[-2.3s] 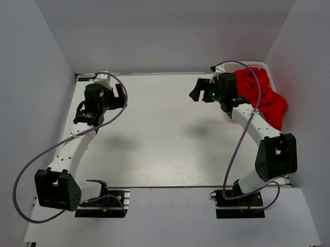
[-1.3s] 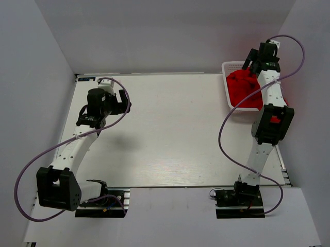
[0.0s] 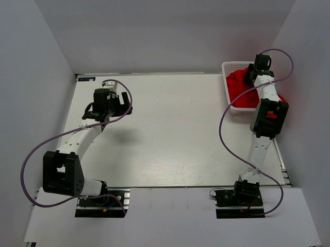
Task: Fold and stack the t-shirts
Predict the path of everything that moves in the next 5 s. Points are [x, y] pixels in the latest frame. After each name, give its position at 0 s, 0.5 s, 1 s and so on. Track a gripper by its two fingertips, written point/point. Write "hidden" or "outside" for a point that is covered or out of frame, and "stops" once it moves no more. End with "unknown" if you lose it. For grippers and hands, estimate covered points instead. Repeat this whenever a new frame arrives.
red t-shirt: [250, 89] [251, 85] [255, 75] [262, 54] [246, 47] [203, 55] [158, 92] [156, 100] [159, 105] [162, 109] [162, 110]
robot's left gripper: [117, 109]/[132, 107] [116, 109]/[131, 107] [117, 107]/[132, 105] [117, 106]/[132, 104] [118, 104]/[133, 103] [114, 103]/[129, 101] [98, 114]/[114, 107] [103, 116]/[119, 110] [123, 121]/[137, 119] [132, 131]/[144, 132] [138, 129]/[138, 129]
robot's right gripper: [247, 82]/[256, 85] [252, 78]/[252, 78] [274, 31]/[274, 31] outside outside outside [173, 28]/[173, 28] [177, 97]/[190, 95] [194, 101]/[209, 101] [192, 110]/[207, 110] [188, 114]/[202, 113]

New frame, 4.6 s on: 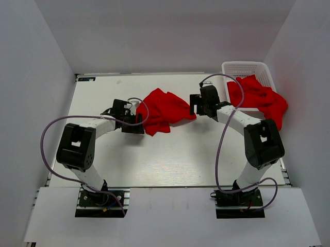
red t-shirt: [162, 110] [162, 110] [162, 110] [161, 108] [164, 90] [166, 88] [173, 98] [174, 104] [173, 101] stops
robot's left gripper: [134, 131]/[143, 132] [137, 127]/[137, 127] [136, 124]/[136, 124] [131, 108]/[131, 108] [108, 76]/[108, 76] [88, 65]/[88, 65] [101, 66]/[101, 66] [119, 92]/[133, 90] [111, 90]/[126, 86] [114, 129]/[129, 125] [113, 139]/[127, 134]
robot's right gripper: [192, 111]/[206, 110] [187, 115]/[201, 114] [187, 116]/[194, 116] [192, 107]/[192, 107] [220, 66]/[220, 66] [255, 53]/[255, 53] [239, 42]/[239, 42] [192, 61]/[206, 60] [193, 66]/[208, 65] [200, 116]/[215, 119] [202, 121]/[217, 125]

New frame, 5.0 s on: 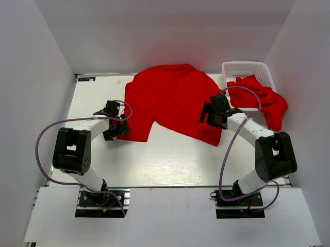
red t-shirt: [173, 101] [173, 101] [173, 101] [173, 101] [173, 101] [171, 94] [167, 87] [152, 91] [155, 109] [157, 127] [162, 116]
robot's left gripper: [113, 139]/[127, 134] [124, 134]/[124, 134] [123, 134]/[123, 134] [123, 134]/[123, 134] [125, 135]/[125, 135] [118, 96]/[118, 96] [84, 51]/[84, 51] [29, 24]/[29, 24] outside [94, 33]/[94, 33] [121, 72]/[121, 72]
robot's right gripper: [202, 121]/[217, 125] [204, 122]/[219, 127] [208, 131]/[223, 136] [208, 135]/[221, 141] [215, 138]/[215, 138] [216, 107]/[216, 107] [232, 68]/[232, 68] [258, 53]/[258, 53] [272, 64]/[272, 64] [224, 70]/[224, 70] [204, 75]/[204, 75]

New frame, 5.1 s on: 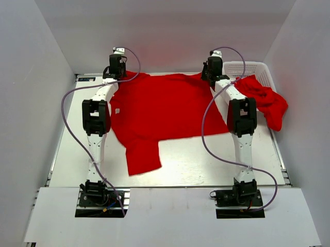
red t-shirt: [162, 113] [165, 106] [165, 107] [167, 108] [167, 110] [167, 112] [167, 112] [167, 112] [167, 111] [164, 108] [160, 105]
robot's left gripper: [121, 71]/[121, 71] [122, 72]/[122, 72] [122, 76]/[122, 76] [122, 86]/[122, 86] [123, 92]/[123, 92] [126, 112]/[126, 112] [120, 114]/[133, 109] [124, 86]/[136, 83] [127, 91]/[138, 88] [120, 90]/[132, 85] [120, 83]/[131, 80]
robot's right gripper: [204, 75]/[204, 75] [205, 71]/[205, 71] [210, 70]/[210, 70] [214, 67]/[214, 67] [214, 73]/[214, 73] [215, 80]/[215, 80] [208, 81]/[218, 80] [198, 78]/[211, 76] [193, 85]/[205, 85] [192, 81]/[204, 81] [191, 79]/[202, 80]

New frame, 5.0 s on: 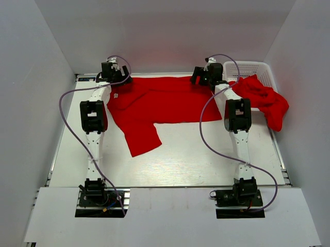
robot's left gripper: [120, 83]/[131, 80] [111, 86]/[125, 82] [127, 144]/[142, 141] [128, 156]/[142, 153] [130, 155]/[136, 154] [135, 153]/[135, 153] [133, 150]/[133, 150] [133, 150]/[133, 150] [133, 151]/[133, 151] [133, 147]/[133, 147] [140, 124]/[140, 124]
robot's right gripper: [191, 79]/[202, 80] [194, 75]/[208, 75] [204, 110]/[219, 112] [205, 108]/[221, 110] [206, 110]/[221, 112] [207, 109]/[222, 112] [209, 111]/[223, 115] [211, 112]/[225, 118] [213, 114]/[223, 119] [217, 116]/[217, 116] [216, 116]/[216, 116]

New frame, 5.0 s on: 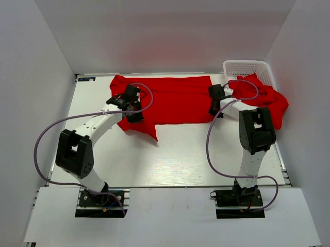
red t-shirt: [161, 102] [161, 99] [161, 96] [160, 94] [159, 92] stops
robot's left gripper: [141, 122]/[141, 122] [139, 103]/[139, 103] [135, 86]/[135, 86] [131, 79]/[131, 79] [131, 70]/[131, 70] [130, 70]/[130, 70] [133, 68]/[133, 68] [131, 68]/[131, 68] [118, 68]/[131, 68] [115, 71]/[129, 71] [119, 83]/[132, 82]
robot's right gripper: [216, 116]/[216, 116] [215, 103]/[215, 103] [214, 94]/[214, 94] [214, 89]/[214, 89] [213, 89]/[213, 89] [213, 88]/[213, 88] [213, 89]/[213, 89] [213, 89]/[214, 89] [202, 85]/[214, 87] [199, 83]/[213, 83] [196, 85]/[209, 84]

